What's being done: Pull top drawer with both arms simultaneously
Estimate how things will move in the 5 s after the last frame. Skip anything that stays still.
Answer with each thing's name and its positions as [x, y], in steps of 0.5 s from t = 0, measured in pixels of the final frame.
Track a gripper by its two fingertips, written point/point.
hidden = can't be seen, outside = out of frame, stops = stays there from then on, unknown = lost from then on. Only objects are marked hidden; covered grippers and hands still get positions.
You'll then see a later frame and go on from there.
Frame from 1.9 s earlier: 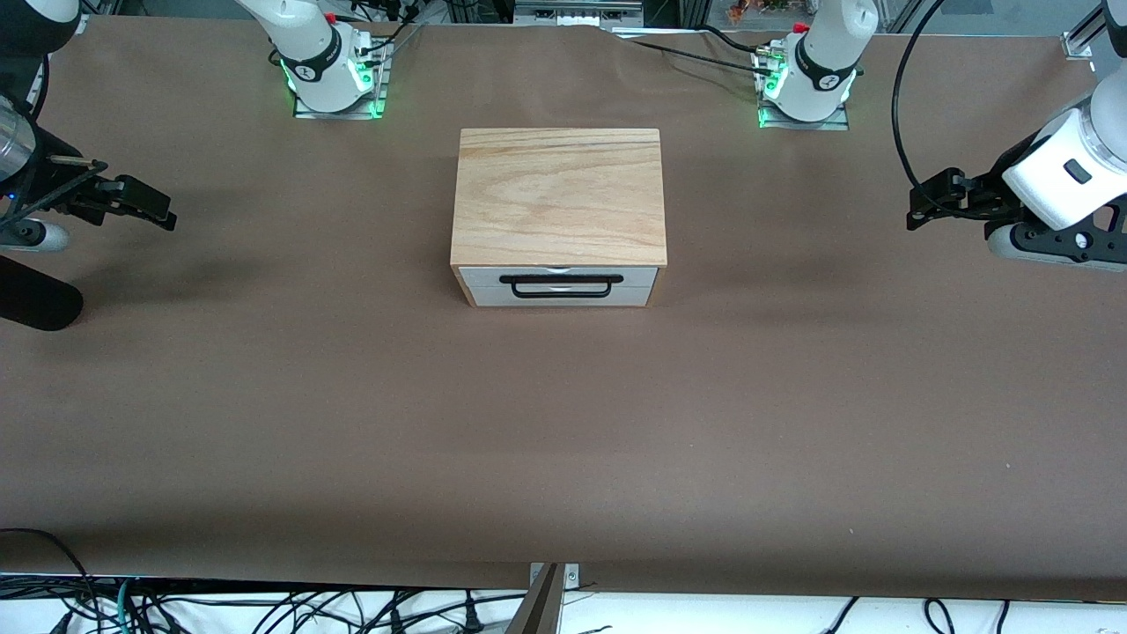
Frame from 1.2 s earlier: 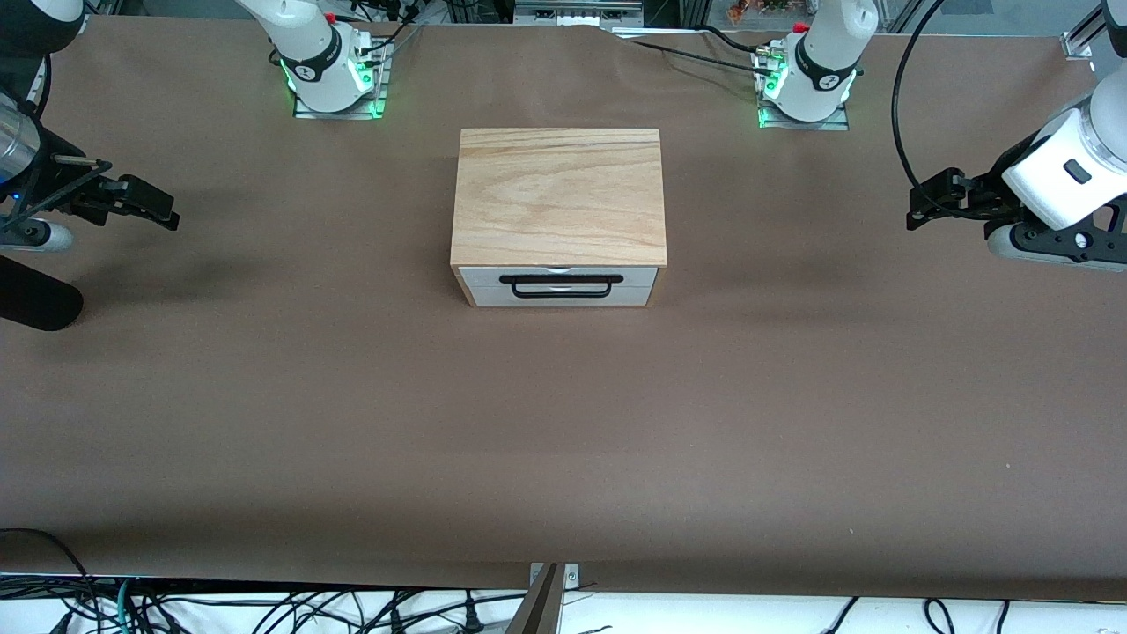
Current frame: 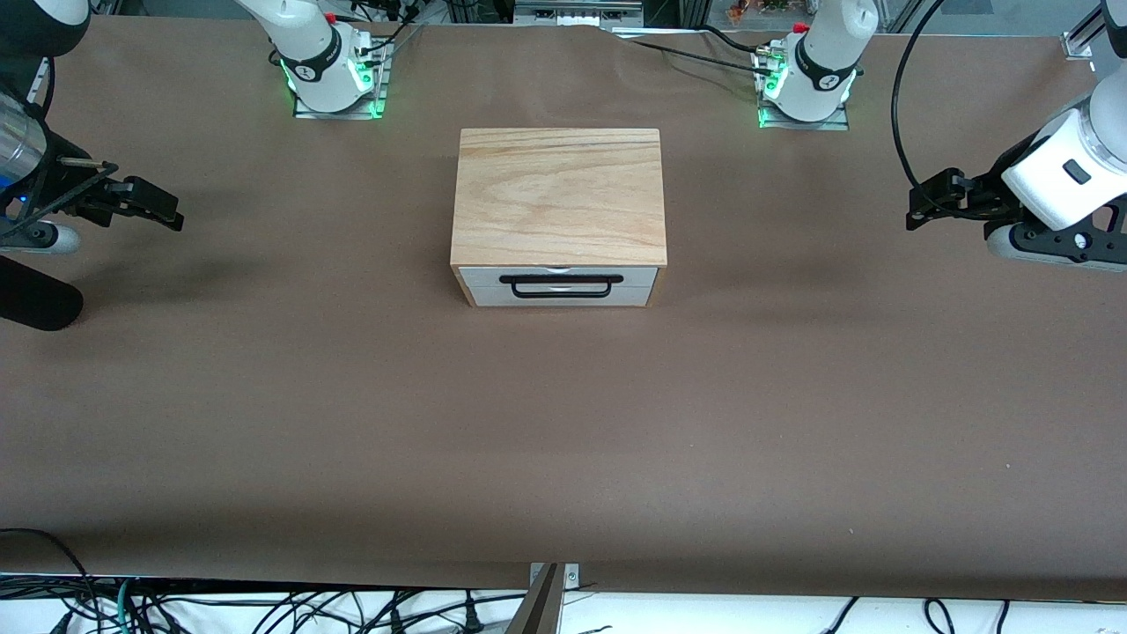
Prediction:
robot's left gripper: [910, 222]/[981, 232] [909, 223]/[980, 233] [891, 230]/[957, 241] [819, 267]/[875, 281] [747, 303]/[786, 325] [693, 311]/[716, 337] [654, 313]/[671, 336] [628, 309]/[640, 326] [609, 297]/[620, 311] [600, 291]/[608, 303] [593, 283]/[599, 292]
robot's right gripper: [111, 221]/[177, 225] [119, 224]/[183, 228] [214, 242]/[272, 237] [353, 268]/[392, 260] [421, 287]/[442, 265] [480, 302]/[486, 282] [520, 306]/[522, 289] [523, 300]/[525, 292] stops

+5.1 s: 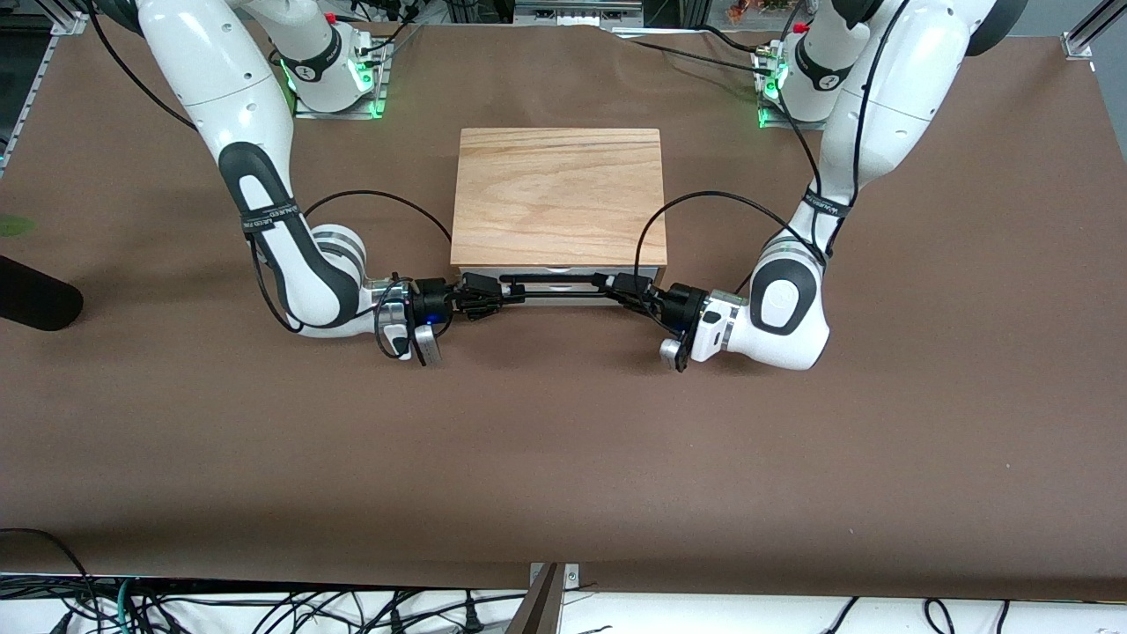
wooden drawer with white front and black handle: [558, 231] [558, 231] [558, 231] [558, 231] [558, 231] [558, 233] [558, 237] [558, 251] [556, 268] [555, 281] [554, 293]
robot's left gripper: [592, 279]/[598, 289] [595, 280]/[598, 287] [601, 287]/[603, 293] [602, 290]/[604, 295] [602, 291]/[604, 295] [602, 291]/[604, 295] [602, 300]/[604, 304] [602, 317]/[603, 321] [601, 338]/[603, 342] [600, 355]/[602, 359] [599, 368]/[601, 372]
robot's right gripper: [525, 294]/[525, 290] [525, 294]/[525, 290] [525, 294]/[525, 289] [525, 294]/[525, 290] [525, 294]/[525, 290] [525, 294]/[525, 290] [524, 303]/[524, 298] [523, 319]/[523, 315] [521, 340]/[521, 336] [519, 355]/[519, 351] [518, 368]/[518, 365]

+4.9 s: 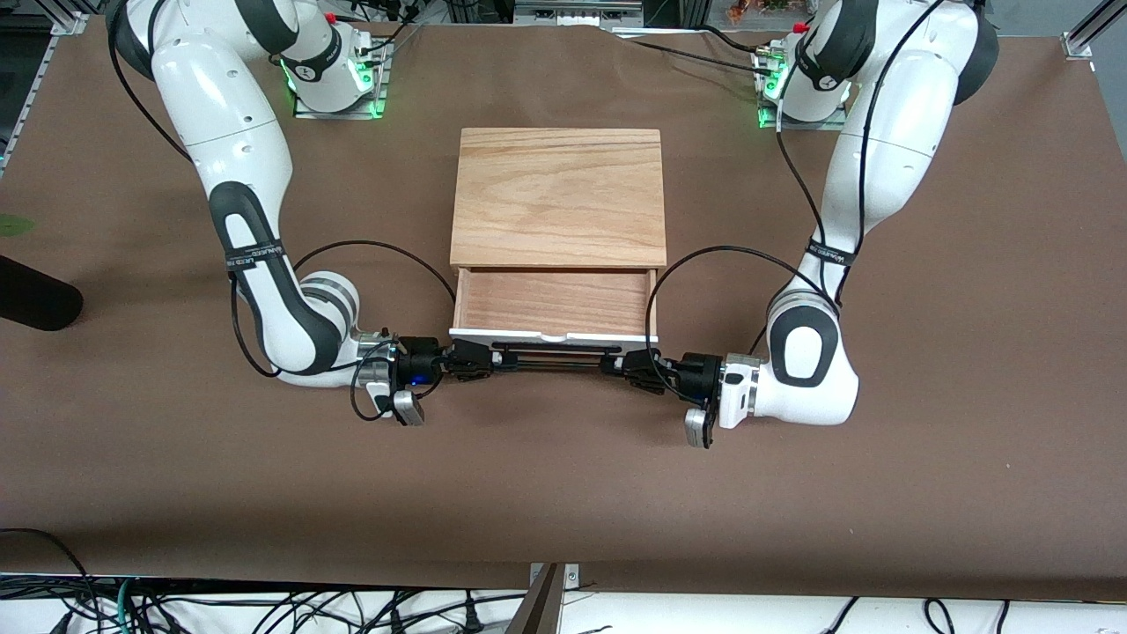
wooden drawer with white front and black handle: [555, 291] [553, 302] [553, 308] [554, 315] [554, 321] stops
robot's left gripper: [600, 364]/[602, 368] [598, 376]/[600, 380] [598, 385]/[600, 388] [603, 395]/[605, 399] [610, 404]/[615, 410] [610, 402]/[618, 413] [613, 399]/[626, 415] [621, 386]/[640, 404] [642, 375]/[667, 399] [703, 371]/[737, 401] [777, 370]/[820, 403]
robot's right gripper: [518, 364]/[518, 360] [516, 375]/[516, 371] [515, 383]/[516, 379] [509, 393]/[510, 379] [506, 394]/[508, 376] [506, 393]/[508, 375] [498, 391]/[503, 370] [483, 397]/[490, 372] [423, 407]/[441, 378] [346, 386]/[377, 351] [266, 344]/[309, 310]

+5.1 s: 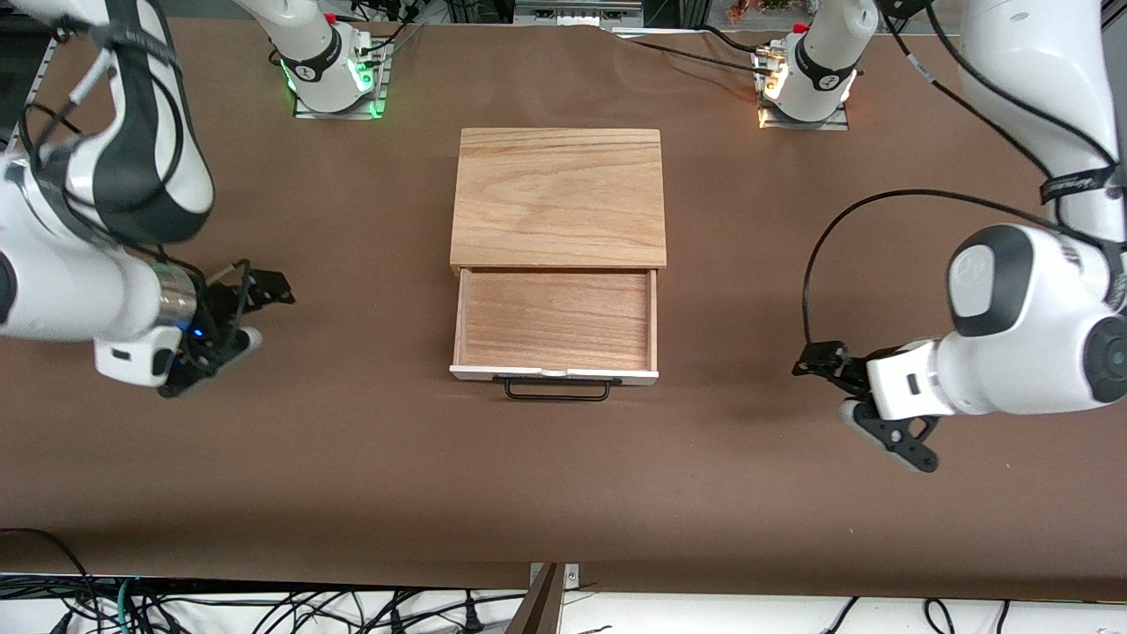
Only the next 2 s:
robot's left gripper: [795, 369]/[840, 403] [850, 370]/[901, 403] [926, 356]/[990, 390] [961, 285]/[1034, 307] [956, 235]/[1026, 253]
robot's right gripper: [240, 331]/[289, 299] [165, 250]/[227, 231] [101, 222]/[168, 221] stops

